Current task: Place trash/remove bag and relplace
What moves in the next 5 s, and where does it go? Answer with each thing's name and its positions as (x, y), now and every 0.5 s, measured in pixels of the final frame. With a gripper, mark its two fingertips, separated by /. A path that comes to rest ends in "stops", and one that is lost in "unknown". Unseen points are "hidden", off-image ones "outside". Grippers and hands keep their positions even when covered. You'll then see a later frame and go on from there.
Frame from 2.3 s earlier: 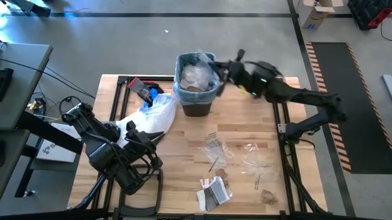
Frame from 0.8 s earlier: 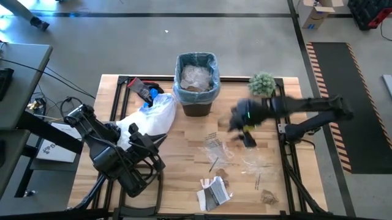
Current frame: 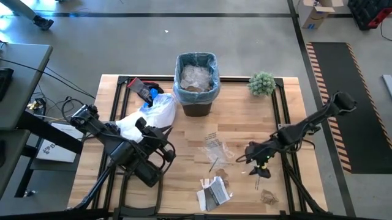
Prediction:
crumpled clear plastic bag: (255, 160) (255, 160) (255, 161) (248, 154) (221, 120) (199, 68) (198, 71) (197, 74) (195, 77) stops
robot's left gripper: (171, 126)/(172, 126) (171, 126)/(172, 126) (171, 126)/(172, 127) (170, 130)/(171, 131) (167, 134)/(168, 135) (167, 134)/(168, 135) (167, 134)/(168, 135) (167, 135)/(168, 135) (168, 136)/(169, 137) (170, 130)/(171, 130) (171, 127)/(171, 128)
robot's right gripper: (249, 174)/(247, 164) (249, 164)/(251, 151) (247, 158)/(250, 151) (245, 148)/(245, 148) (219, 109)/(219, 109) (197, 63)/(197, 63) (198, 73)/(200, 69) (208, 87)/(209, 75) (251, 156)/(249, 145) (267, 196)/(261, 185) (265, 194)/(260, 184)

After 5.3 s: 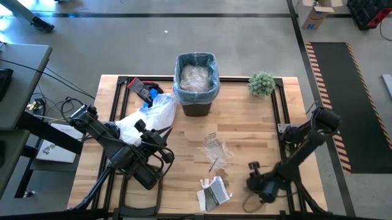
clear wrapper with brown paper: (263, 193) (245, 169) (222, 114) (202, 84) (194, 78) stops
white and grey packaging: (214, 193) (214, 193) (214, 193) (214, 193) (214, 193) (214, 193) (214, 193) (215, 189) (215, 185) (218, 176) (220, 173)
robot's left gripper: (171, 127)/(172, 127) (171, 128)/(172, 128) (168, 126)/(168, 126) (168, 126)/(168, 126) (168, 127)/(168, 127) (168, 127)/(168, 127) (168, 128)/(168, 129) (170, 132)/(171, 132) (179, 143)/(180, 144) (192, 164)/(192, 165) (204, 187)/(204, 187)
robot's right gripper: (249, 184)/(248, 179) (249, 167)/(249, 167) (223, 114)/(223, 114) (196, 67)/(196, 67) (200, 80)/(201, 72) (198, 82)/(199, 74) (222, 100)/(220, 94) (238, 177)/(236, 172) (220, 193)/(217, 183) (222, 166)/(222, 160) (232, 168)/(235, 161)

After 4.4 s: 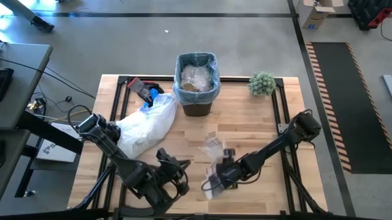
white and grey packaging: (216, 182) (220, 173) (220, 174) (215, 140) (210, 106) (206, 73) (195, 78) (196, 81) stops
robot's left gripper: (190, 161)/(190, 162) (201, 185)/(201, 185) (208, 169)/(208, 169) (211, 162)/(211, 162) (181, 137)/(181, 137) (170, 130)/(170, 130) (171, 129)/(171, 129) (171, 129)/(171, 129) (171, 129)/(171, 129) (172, 132)/(172, 132) (188, 146)/(188, 146)
robot's right gripper: (222, 171)/(222, 165) (232, 166)/(234, 159) (222, 172)/(226, 165) (218, 171)/(219, 170) (215, 161)/(215, 161) (208, 77)/(208, 77) (198, 71)/(198, 71) (201, 83)/(202, 79) (203, 73)/(207, 63) (217, 119)/(216, 117) (236, 153)/(236, 152)

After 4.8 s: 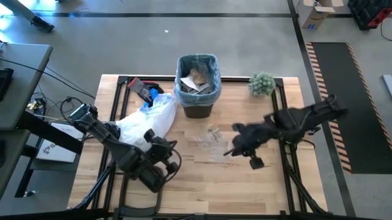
clear plastic bag with printed text: (214, 144) (214, 144) (214, 144) (215, 145) (214, 145) (210, 133) (201, 93) (194, 80) (196, 81) stops
robot's left gripper: (177, 141)/(177, 141) (199, 141)/(199, 141) (203, 145)/(203, 145) (206, 147)/(206, 147) (208, 141)/(208, 141) (197, 136)/(197, 136) (185, 134)/(185, 134) (185, 135)/(185, 135) (185, 135)/(185, 135) (197, 130)/(197, 130) (189, 89)/(189, 89)
robot's right gripper: (233, 155)/(233, 155) (233, 149)/(235, 145) (224, 141)/(229, 136) (213, 144)/(217, 140) (214, 146)/(214, 146) (214, 139)/(214, 139) (207, 75)/(207, 75) (193, 72)/(193, 72) (197, 78)/(200, 71) (212, 100)/(214, 89) (222, 137)/(224, 129)

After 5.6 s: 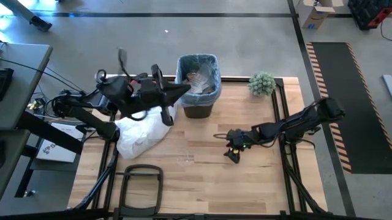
narrow clear plastic wrapper: (236, 151) hidden hidden hidden hidden (200, 77) stops
robot's left gripper: (192, 87)/(192, 87) (190, 120)/(190, 120) (188, 146)/(188, 146) (188, 149)/(188, 149) (183, 149)/(183, 149) (184, 152)/(184, 153) (187, 155)/(188, 160) (189, 160)/(189, 166) (191, 163)/(191, 164) (191, 159)/(190, 160) (186, 156)/(184, 163)
robot's right gripper: (224, 154)/(227, 147) (225, 156)/(227, 147) (236, 156)/(238, 147) (222, 148)/(222, 148) (200, 77)/(200, 77) (200, 83)/(203, 75) (213, 135)/(212, 122) (232, 147)/(233, 134) (235, 151)/(237, 138) (239, 149)/(242, 136) (239, 148)/(242, 135)

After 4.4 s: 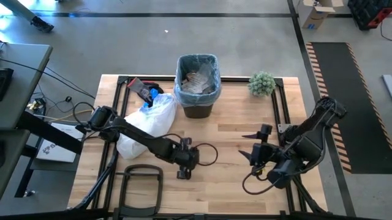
trash bin with blue liner: (198, 85) (198, 85) (198, 85) (198, 85) (198, 85) (198, 85) (198, 85) (198, 89) (201, 109) (208, 145) (210, 141)
white and grey packaging: (197, 85) (197, 85) (197, 85) (197, 85) hidden hidden hidden hidden hidden (208, 147) (210, 144)
clear plastic bag with printed text: (198, 82) (198, 82) (198, 82) (198, 82) (198, 82) (198, 82) (198, 82) (199, 86) (202, 107) (209, 144) (211, 142)
narrow clear plastic wrapper: (200, 79) (200, 79) (200, 79) (200, 79) hidden hidden hidden hidden hidden (211, 142) (212, 140)
small clear plastic scrap: hidden hidden hidden hidden hidden hidden (200, 80) hidden hidden (209, 144) (211, 142)
robot's left gripper: (193, 159)/(193, 159) (186, 156)/(185, 163) (187, 159)/(187, 160) (209, 113)/(209, 113) (198, 73)/(199, 76) (195, 72)/(200, 80) (196, 92)/(198, 98) (198, 97)/(199, 100) (202, 130)/(202, 130) (205, 163)/(205, 164) (208, 165)/(208, 166)
robot's right gripper: (239, 150)/(242, 137) (239, 148)/(242, 136) (239, 147)/(242, 134) (240, 145)/(244, 132) (239, 145)/(244, 132) (240, 144)/(245, 131) (239, 145)/(244, 134) (239, 147)/(244, 136) (240, 154)/(244, 142) (241, 159)/(244, 147) (234, 161)/(235, 154)

